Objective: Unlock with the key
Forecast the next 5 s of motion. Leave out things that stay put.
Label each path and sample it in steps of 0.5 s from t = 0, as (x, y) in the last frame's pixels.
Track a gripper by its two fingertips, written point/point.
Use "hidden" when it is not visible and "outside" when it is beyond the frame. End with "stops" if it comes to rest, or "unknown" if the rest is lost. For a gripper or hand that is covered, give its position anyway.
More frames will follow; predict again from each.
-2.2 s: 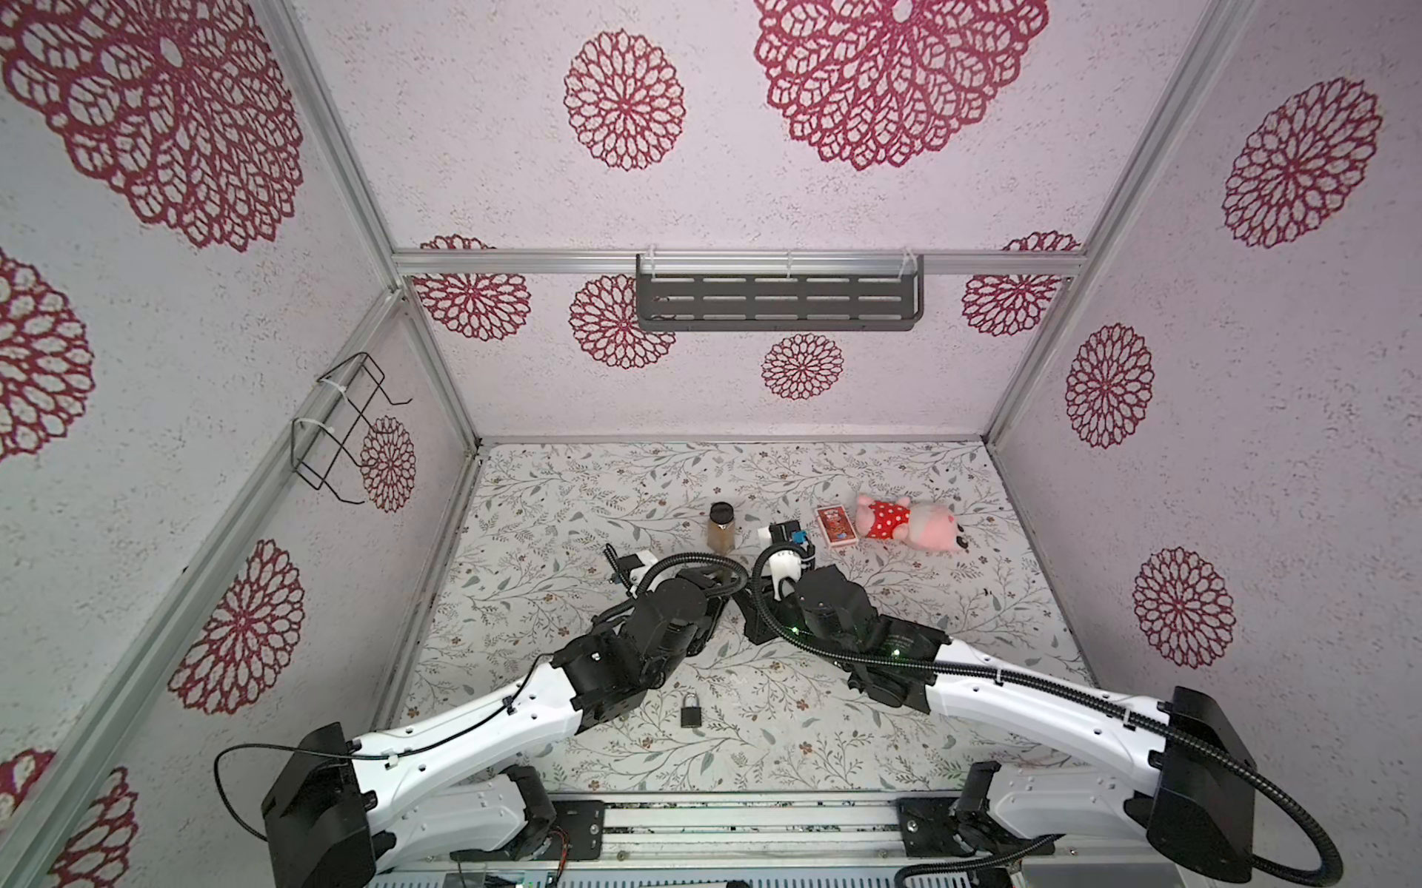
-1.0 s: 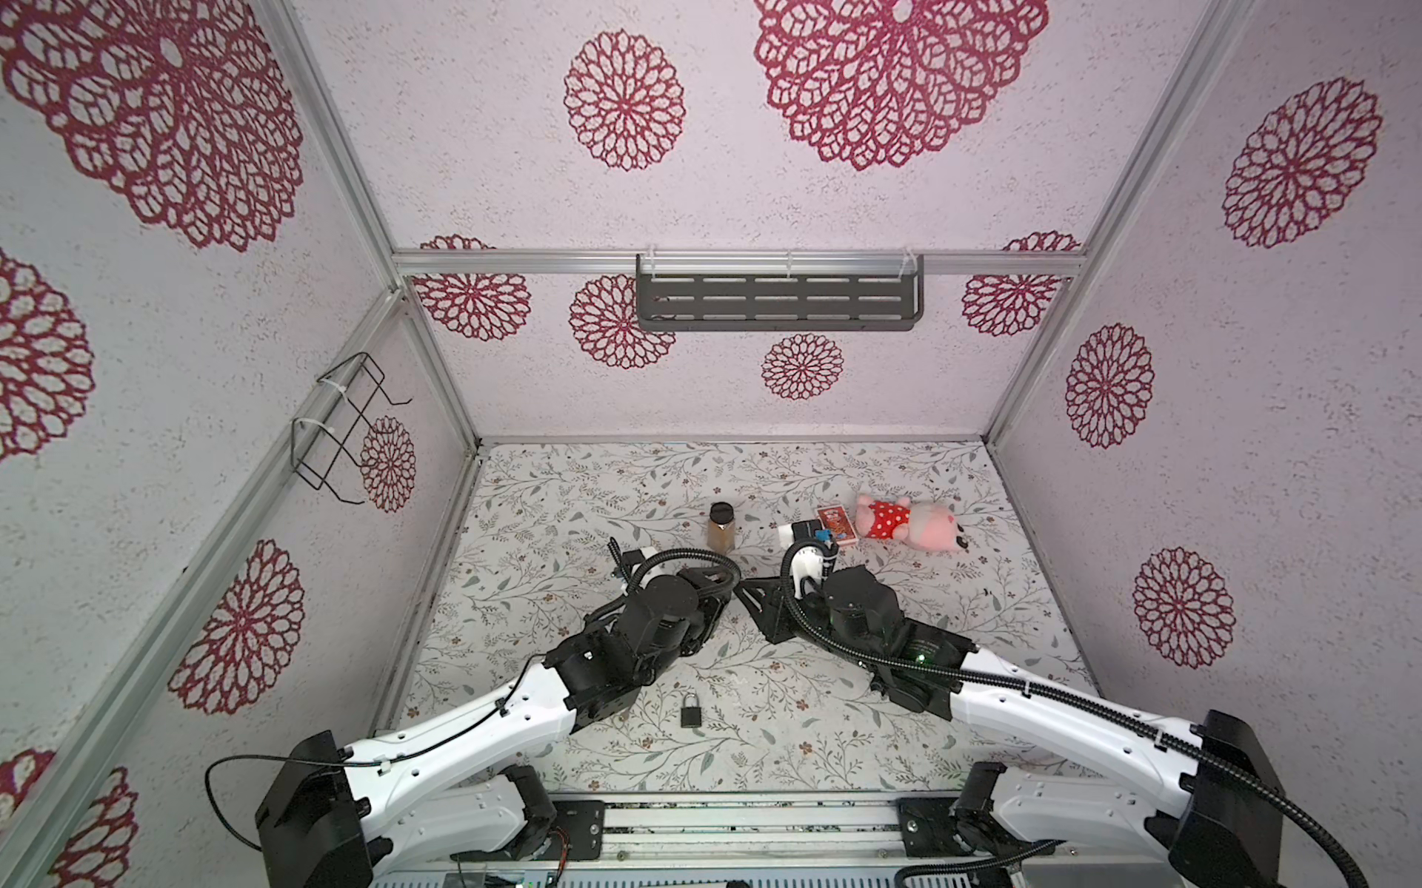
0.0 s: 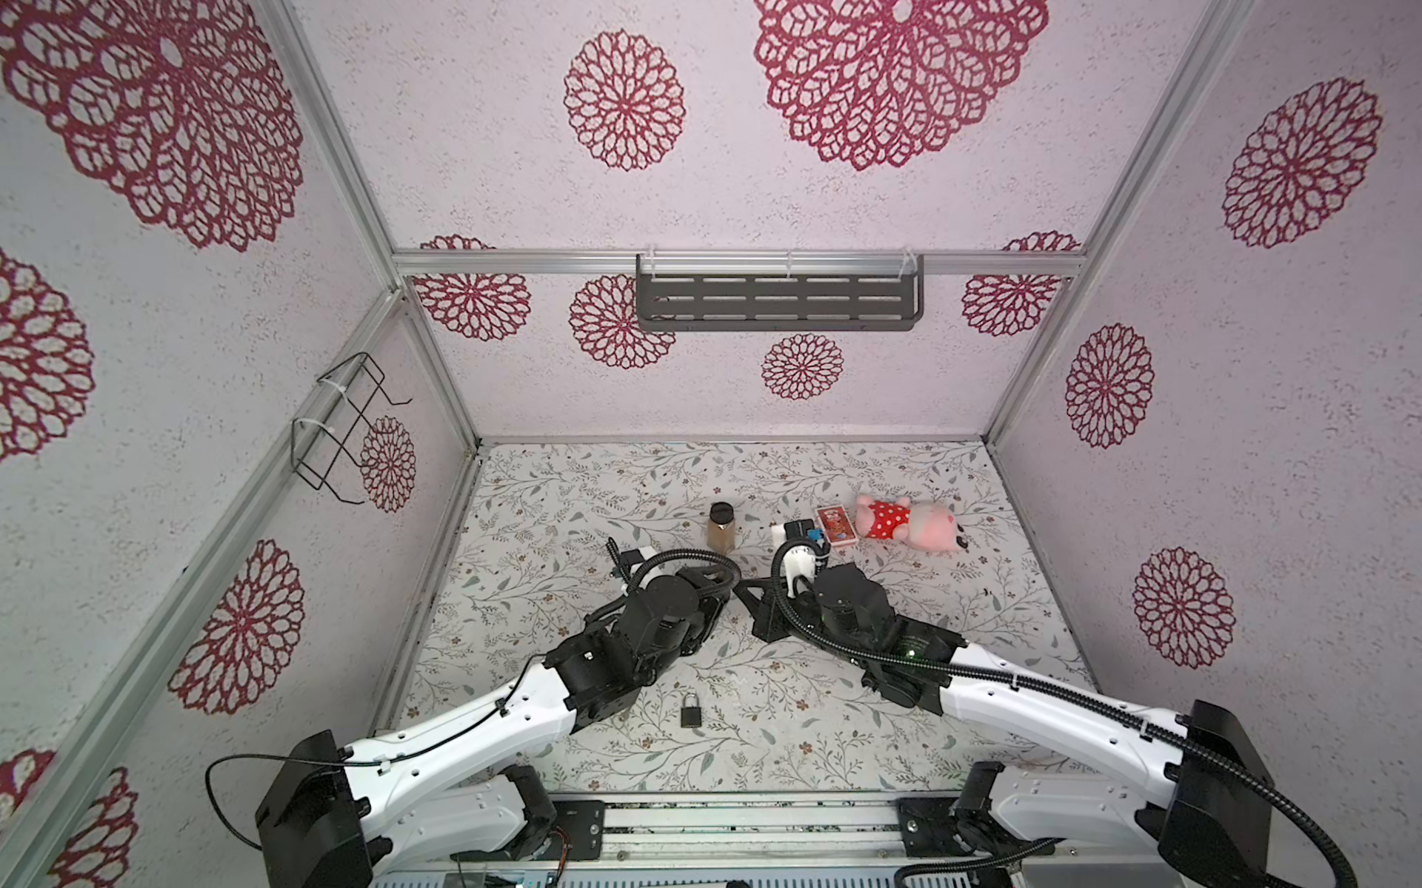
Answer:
robot's left gripper: (726, 583)/(732, 570) (721, 577)/(727, 564) (720, 580)/(725, 567) (712, 582)/(719, 571) (671, 583)/(686, 582) (681, 599)/(696, 607) stops
robot's right gripper: (735, 585)/(736, 585) (728, 580)/(729, 580) (727, 585)/(727, 585) (731, 587)/(736, 589) (741, 584)/(767, 582) (707, 583)/(743, 573) (685, 574)/(726, 560) (705, 568)/(749, 550) (710, 585)/(751, 565) (716, 574)/(756, 552) (705, 585)/(741, 561)

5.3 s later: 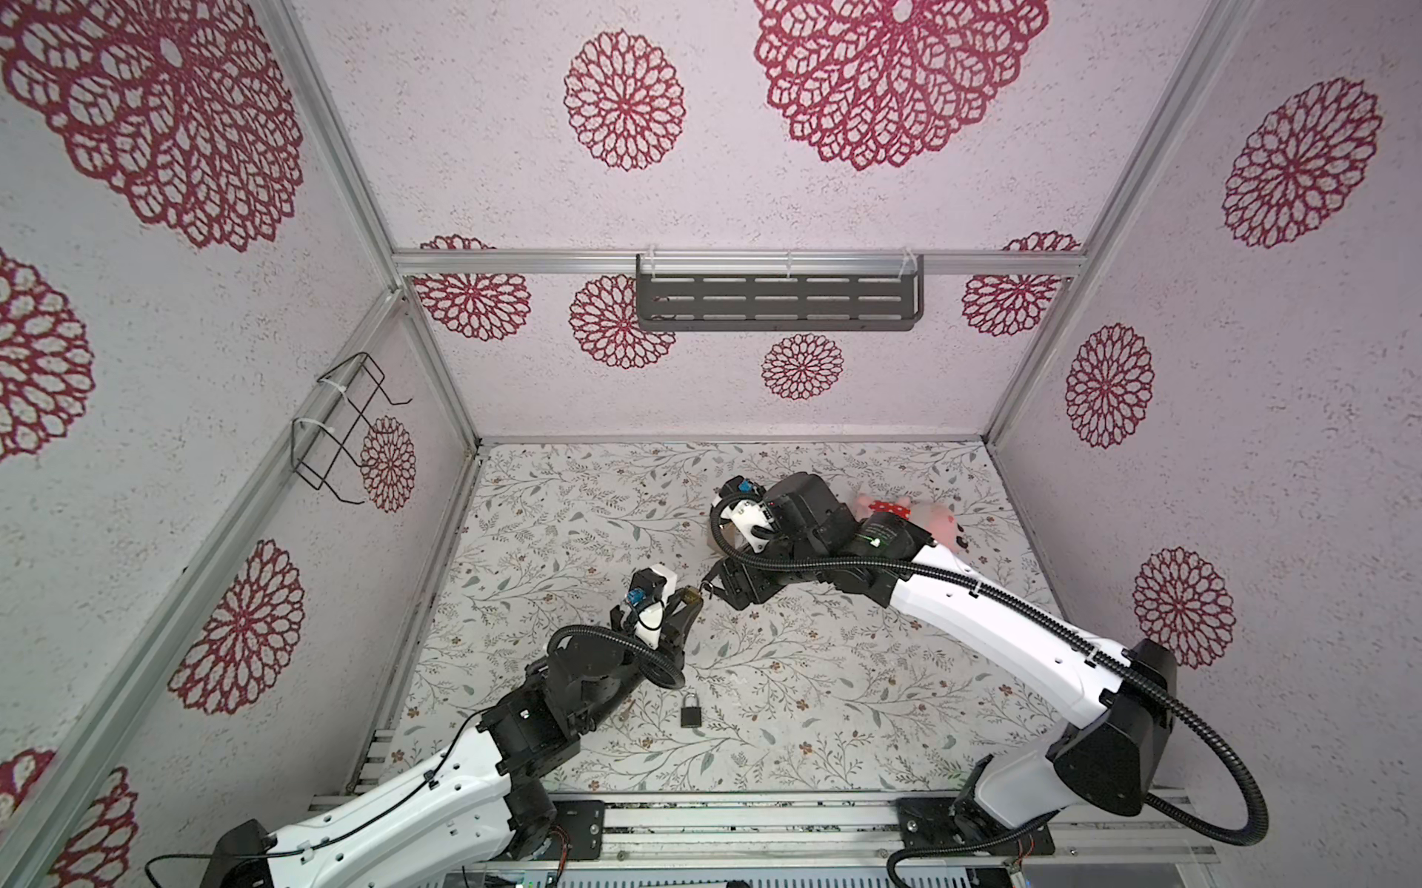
brass padlock: (687, 597) hidden hidden hidden hidden (644, 630) hidden hidden hidden (644, 630) (644, 630)
robot's left gripper: (685, 592)/(700, 602) (644, 590)/(659, 591) (631, 624)/(645, 620) (635, 633)/(649, 629) (631, 635)/(657, 626) (591, 611)/(636, 589) (540, 623)/(592, 588) (515, 648)/(566, 607) (511, 662)/(561, 618) (518, 660)/(566, 616) (526, 656)/(572, 612)
robot's right gripper: (706, 584)/(743, 560) (744, 604)/(786, 588) (748, 628)/(787, 622) (747, 627)/(784, 624) (746, 627)/(784, 624) (708, 641)/(750, 630) (629, 688)/(673, 666) (609, 704)/(650, 681) (608, 716)/(649, 691) (627, 720)/(665, 694) (634, 717)/(665, 693)

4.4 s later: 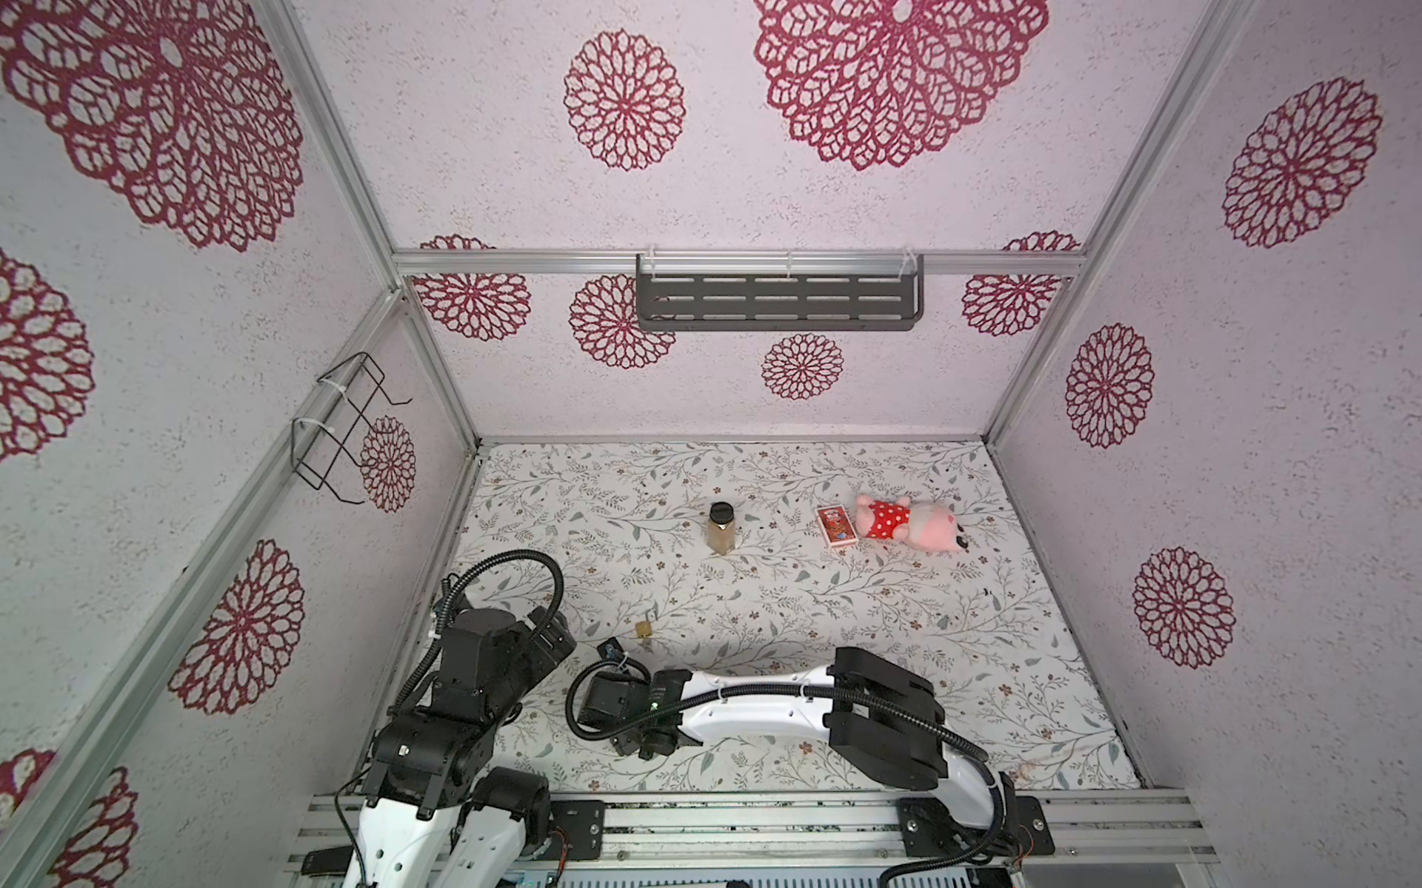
robot's left gripper: (514, 662)/(563, 618) (526, 656)/(572, 612) (527, 657)/(572, 612) (528, 655)/(572, 610) (530, 654)/(574, 610) (531, 655)/(575, 610) (535, 653)/(576, 607) (571, 651)/(598, 600) (640, 641)/(659, 591) (675, 625)/(683, 575) (678, 612)/(680, 567)
robot's right gripper: (619, 720)/(658, 693) (635, 716)/(667, 692) (632, 719)/(656, 697) (638, 721)/(655, 704) (642, 715)/(653, 705) (649, 703)/(653, 699) (660, 700)/(661, 700) (674, 676)/(675, 675) (690, 636)/(691, 635) (675, 619)/(676, 618) (663, 618)/(664, 618)

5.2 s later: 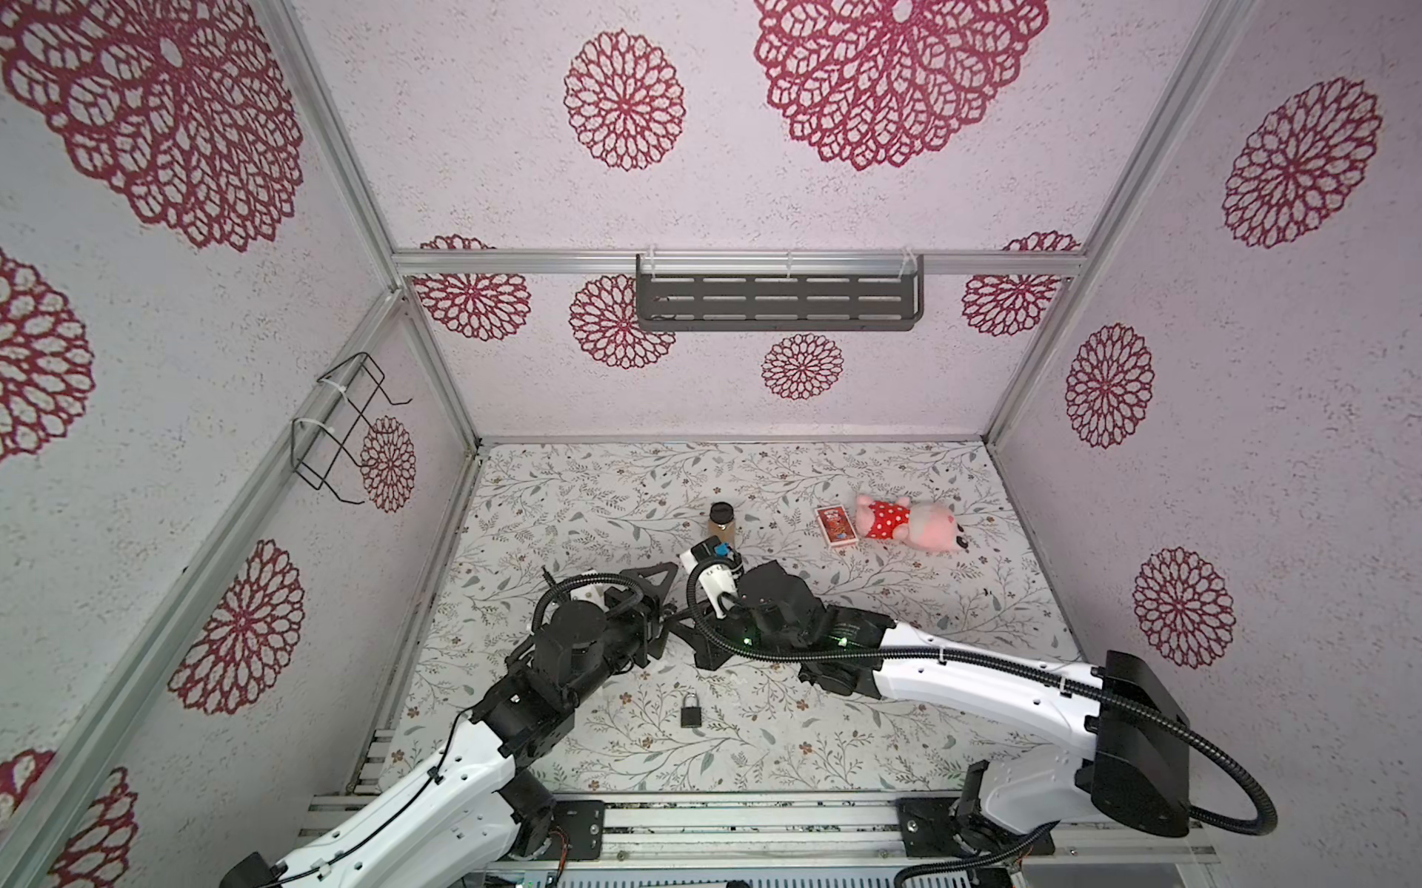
small silver key: hidden (671, 610) (675, 607) (682, 601) (713, 581) (711, 563) (715, 560) (720, 556) (725, 554) (731, 553) (744, 576)
robot's left gripper: (674, 607)/(675, 567) (668, 596)/(668, 577) (668, 585)/(668, 582) (668, 577)/(669, 575) (668, 547)/(670, 546) (707, 534)/(709, 535) (724, 534)/(725, 534) (729, 532)/(730, 532) (729, 530)/(731, 530) (722, 526)/(738, 532) (689, 561)/(721, 557)
robot's right gripper: (667, 622)/(668, 621) (676, 613)/(677, 613) (683, 611)/(684, 611) (686, 609)/(700, 601) (720, 582)/(742, 572) (719, 564)/(728, 560) (721, 561)/(724, 559) (724, 564)/(726, 563) (726, 558)/(726, 558) (729, 556)/(730, 556) (751, 577)/(752, 577)

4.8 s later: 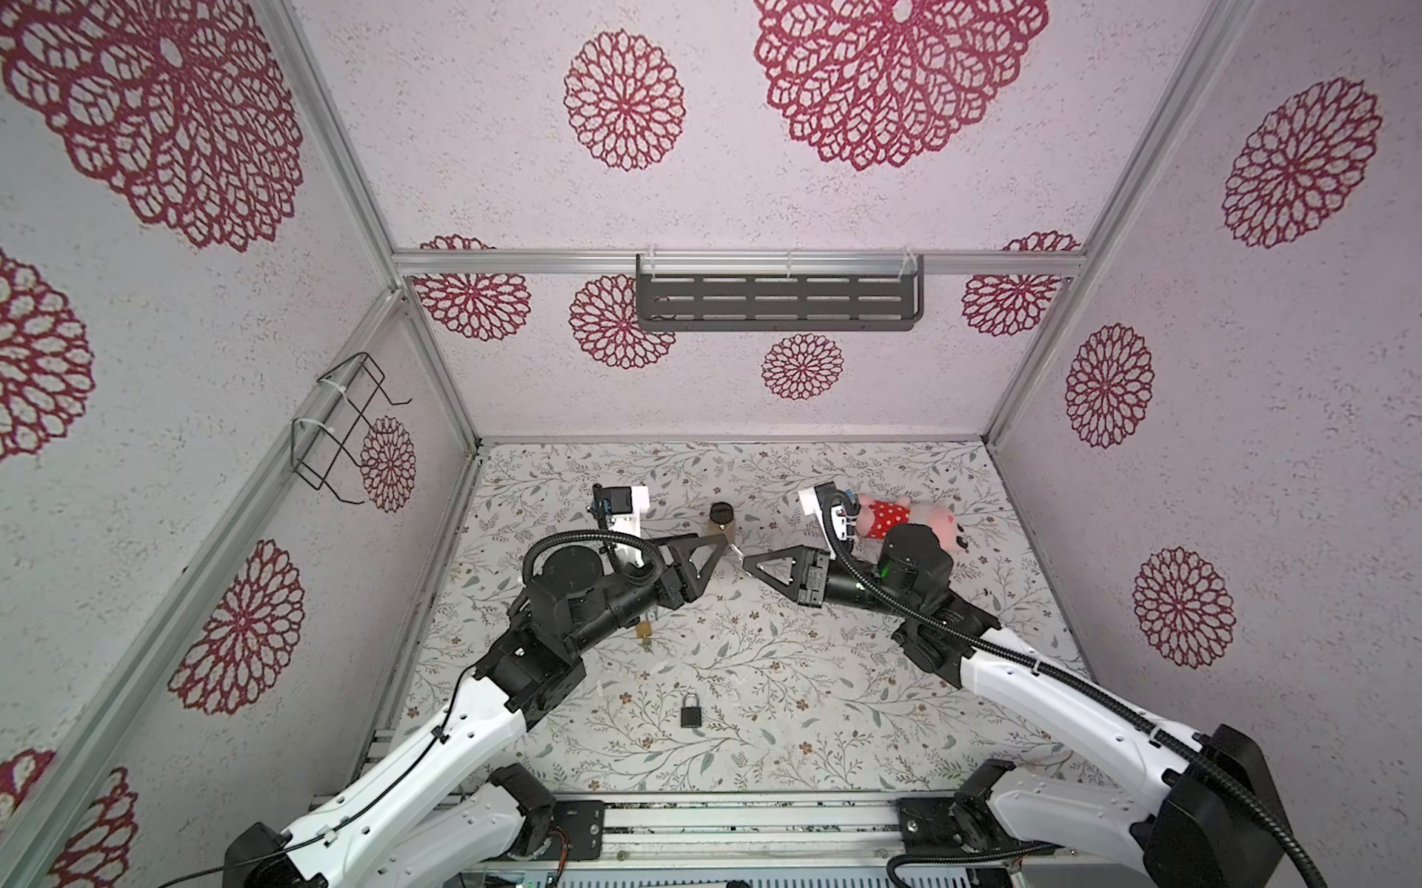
small silver key: (735, 553) (758, 616) (769, 655) (773, 654) (776, 652) (778, 651) (780, 650) (787, 653) (769, 659) (747, 657) (731, 643)
robot's left gripper: (699, 539)/(725, 540) (669, 633)/(710, 620) (667, 700)/(713, 684) (666, 724)/(708, 711) (680, 725)/(712, 718) (679, 724)/(704, 718) (679, 723)/(700, 718) (687, 696)/(708, 689) (695, 647)/(714, 636) (710, 622)/(726, 608) (711, 621)/(725, 605)
robot's right gripper: (745, 563)/(745, 563) (766, 617)/(768, 617) (775, 657)/(777, 658) (779, 652)/(780, 652) (782, 652)/(784, 653) (786, 655)/(787, 655) (786, 651)/(787, 651) (792, 654)/(793, 655) (783, 660)/(785, 660) (750, 658)/(751, 658) (737, 645)/(738, 646)

